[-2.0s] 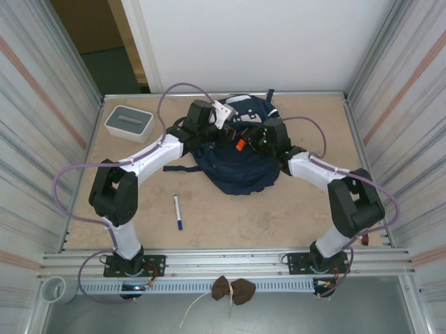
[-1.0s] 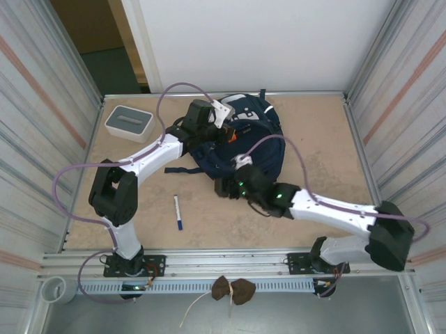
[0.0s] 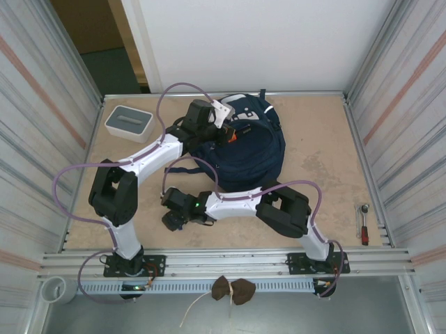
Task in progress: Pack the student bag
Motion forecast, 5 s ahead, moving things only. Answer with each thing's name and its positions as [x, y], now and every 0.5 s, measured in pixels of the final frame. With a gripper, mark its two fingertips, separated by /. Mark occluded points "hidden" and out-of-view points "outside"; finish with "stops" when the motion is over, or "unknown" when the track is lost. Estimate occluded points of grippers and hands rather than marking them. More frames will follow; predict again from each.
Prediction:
navy blue backpack: [237, 143] [237, 143] [237, 143] [237, 143] [237, 143] [236, 144] [235, 146] [230, 152] [225, 156] stops
white marker with blue cap: hidden [183, 209] [199, 207] [233, 175] [250, 150] [244, 141] [241, 144] hidden hidden hidden hidden
left gripper: [235, 131]/[233, 136] [235, 131]/[233, 136] [235, 131]/[233, 136] [235, 131]/[233, 136] [235, 131]/[233, 136] [234, 132]/[232, 138] [233, 135]/[231, 141] [236, 149]/[234, 154] [242, 159]/[240, 165] [252, 161]/[248, 168] [232, 161]/[229, 180]
right gripper: [164, 220]/[173, 230] [175, 214]/[181, 219] [192, 209]/[199, 214] [229, 174]/[233, 180] [248, 146]/[251, 153] [251, 137]/[256, 146] [269, 144]/[275, 153] [267, 140]/[270, 147] [265, 133]/[270, 139] [266, 123]/[279, 132] [268, 138]/[273, 146]

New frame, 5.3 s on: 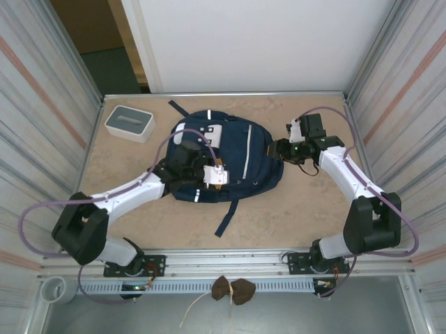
navy blue backpack: [224, 157] [224, 156] [224, 156] [224, 156] [225, 159] [225, 159] [224, 159] [222, 159] [222, 160] [219, 160] [215, 159]
left gripper: [220, 161]/[218, 188] [228, 163]/[224, 185] [232, 168]/[229, 183] [231, 170]/[229, 175] [234, 168]/[233, 172] [234, 167]/[232, 171] [233, 166]/[231, 170] [229, 166]/[227, 170] [235, 179]/[234, 183] [231, 181]/[230, 185] [224, 179]/[222, 183]
right gripper: [269, 147]/[269, 154] [268, 147]/[268, 154] [269, 148]/[269, 154] [263, 159]/[263, 167] [240, 178]/[241, 186] [237, 178]/[239, 186] [242, 177]/[244, 184] [252, 172]/[254, 180] [248, 179]/[249, 186] stops

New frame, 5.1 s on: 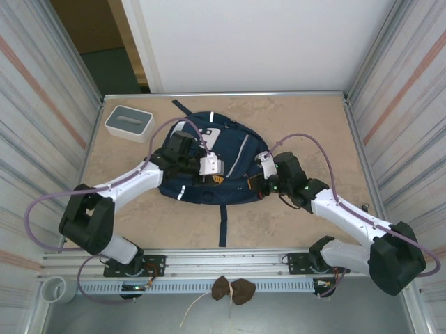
navy blue backpack: [214, 159] [212, 160] [210, 161] [208, 161] [207, 161] [207, 161] [207, 161] [207, 162] [207, 163] stops
left gripper: [223, 178]/[221, 182] [233, 180]/[231, 185] [223, 181]/[221, 185] [222, 190]/[221, 195] [228, 186]/[227, 190] [230, 181]/[228, 185] [222, 184]/[220, 188] [233, 178]/[231, 182] [226, 176]/[224, 180] [218, 179]/[217, 183] [221, 179]/[219, 183]
right gripper: [248, 180]/[250, 187] [245, 183]/[247, 189] [247, 175]/[249, 182] [247, 172]/[248, 179] stops

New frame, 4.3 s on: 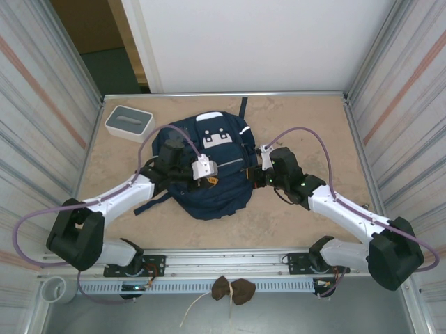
navy blue backpack: [206, 164] [207, 165] [207, 167] [210, 169] [214, 172] [222, 168] [231, 158] stops
left gripper: [217, 179]/[216, 183] [220, 179]/[218, 183] [222, 179]/[220, 183] [224, 180]/[222, 185] [226, 182]/[224, 187] [231, 179]/[229, 183] [234, 168]/[232, 173] [218, 162]/[217, 169] [190, 163]/[189, 173] [162, 164]/[161, 177] [161, 161]/[160, 174]
right gripper: [247, 170]/[248, 177] [247, 170]/[248, 177] [247, 170]/[248, 177] [251, 163]/[253, 170] [257, 154]/[258, 160] [264, 144]/[266, 150] [271, 132]/[272, 140] [276, 129]/[276, 141] [284, 143]/[284, 156] [293, 156]/[291, 170] [293, 155]/[292, 169]

